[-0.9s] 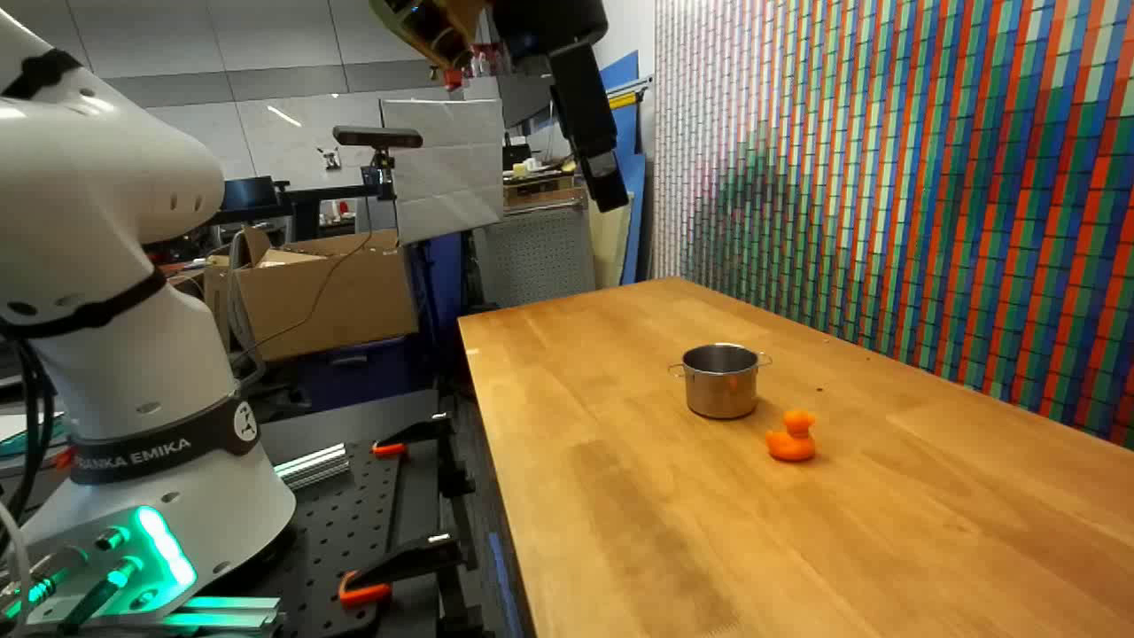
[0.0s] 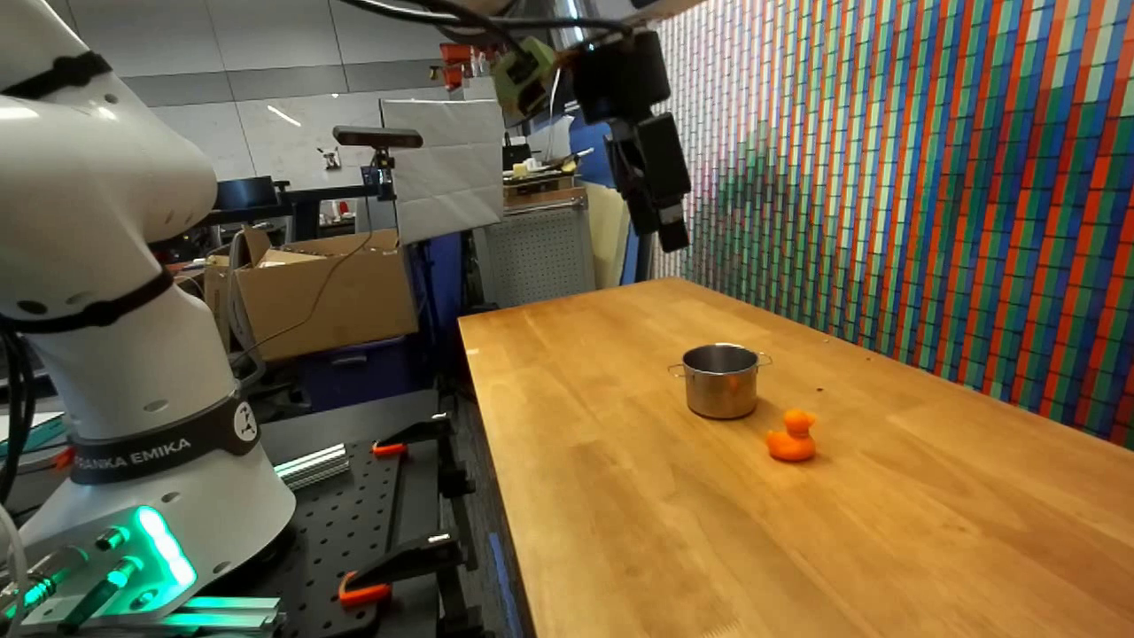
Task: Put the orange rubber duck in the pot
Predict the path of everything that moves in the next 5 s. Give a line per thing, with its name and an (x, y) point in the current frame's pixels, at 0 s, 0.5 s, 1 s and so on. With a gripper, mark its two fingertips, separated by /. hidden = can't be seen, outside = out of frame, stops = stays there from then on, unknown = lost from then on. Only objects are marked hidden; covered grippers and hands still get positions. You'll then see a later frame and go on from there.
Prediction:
orange rubber duck: (792, 438) (792, 438) (792, 438) (792, 438) (791, 420) (788, 386) (786, 353) (756, 354) (717, 367) hidden hidden
gripper: (678, 250)/(649, 237) (777, 321)/(730, 301) (794, 406)/(745, 375) (812, 449)/(761, 415) (812, 479)/(773, 450) (816, 473)/(792, 455) (807, 398)/(784, 384) (749, 330)/(730, 318) (721, 341)/(702, 327) (731, 350)/(695, 323) (767, 324)/(721, 300)

